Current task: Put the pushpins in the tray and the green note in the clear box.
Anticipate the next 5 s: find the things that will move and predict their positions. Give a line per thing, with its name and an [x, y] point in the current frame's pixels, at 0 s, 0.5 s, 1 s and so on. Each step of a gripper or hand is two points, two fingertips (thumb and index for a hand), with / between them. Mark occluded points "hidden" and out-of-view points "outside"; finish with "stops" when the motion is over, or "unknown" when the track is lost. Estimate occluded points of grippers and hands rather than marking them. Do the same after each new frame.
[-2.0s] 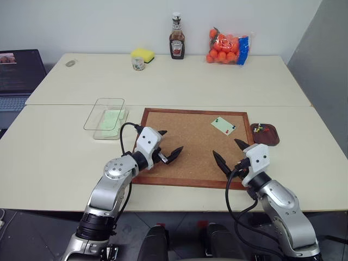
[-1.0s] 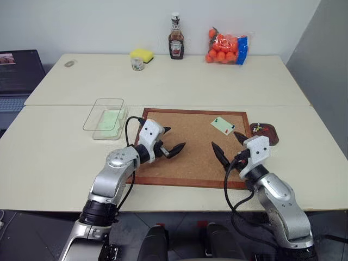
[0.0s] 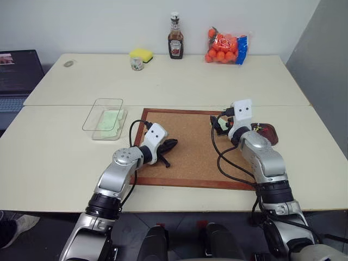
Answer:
green pushpin: [216, 121] [216, 121] [216, 121] [214, 116] [212, 111] [233, 111] [259, 132] [260, 135] hidden hidden hidden
right gripper: [210, 116]/[229, 109] [209, 118]/[221, 115] [212, 118]/[217, 118] [211, 114]/[215, 114] [210, 111]/[213, 110] [231, 110]/[234, 109] [257, 132]/[260, 131] [258, 135]/[261, 134] [257, 130]/[263, 128] [248, 124]/[258, 123] [233, 126]/[241, 124]
human hand on the left: outside [4, 130]/[9, 125] outside outside outside outside outside outside outside [23, 109]/[31, 95] outside

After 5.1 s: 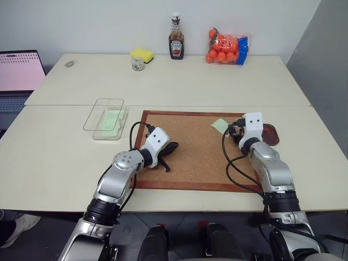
right gripper: [230, 127]/[238, 125] [232, 128]/[235, 127] [232, 125]/[235, 124] [235, 114]/[238, 113] [244, 118]/[249, 117] [253, 123]/[260, 121] [254, 126]/[265, 124] [231, 126]/[245, 122] [218, 128]/[230, 126] [223, 129]/[229, 128] [226, 124]/[231, 123]

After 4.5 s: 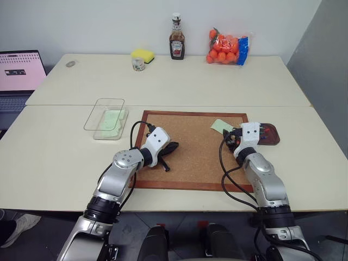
left gripper: [178, 142]/[179, 144] [178, 142]/[179, 144] [178, 142]/[179, 144] [178, 142]/[178, 144] [180, 132]/[185, 141] [185, 124]/[193, 139] [196, 124]/[203, 140] [196, 124]/[203, 140] [196, 123]/[203, 140] [197, 119]/[203, 135] [209, 118]/[211, 134]
right gripper: [223, 129]/[229, 128] [226, 124]/[231, 123] [229, 118]/[233, 117] [232, 112]/[234, 111] [244, 118]/[247, 117] [256, 124]/[258, 123] [264, 130]/[266, 129] [265, 128]/[268, 127] [261, 128]/[269, 125] [245, 130]/[263, 125] [226, 144]/[244, 134]

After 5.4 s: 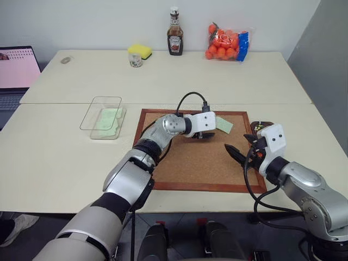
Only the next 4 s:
green paper note: [222, 125] [221, 125] [204, 109] [186, 93] [158, 97] [130, 106] [109, 114] hidden [108, 115]
left gripper: [214, 118]/[215, 133] [215, 123]/[216, 127] [198, 108]/[199, 110] [181, 92]/[182, 94] [151, 96]/[152, 97] [122, 105]/[123, 106] [99, 111]/[101, 113] [123, 91]/[146, 99] [174, 120]/[185, 130]
right gripper: [225, 144]/[243, 135] [225, 145]/[243, 136] [214, 144]/[232, 132] [204, 142]/[222, 128] [186, 138]/[202, 121] [167, 134]/[181, 115] [152, 132]/[164, 109] [188, 124]/[204, 107] [218, 137]/[240, 129]

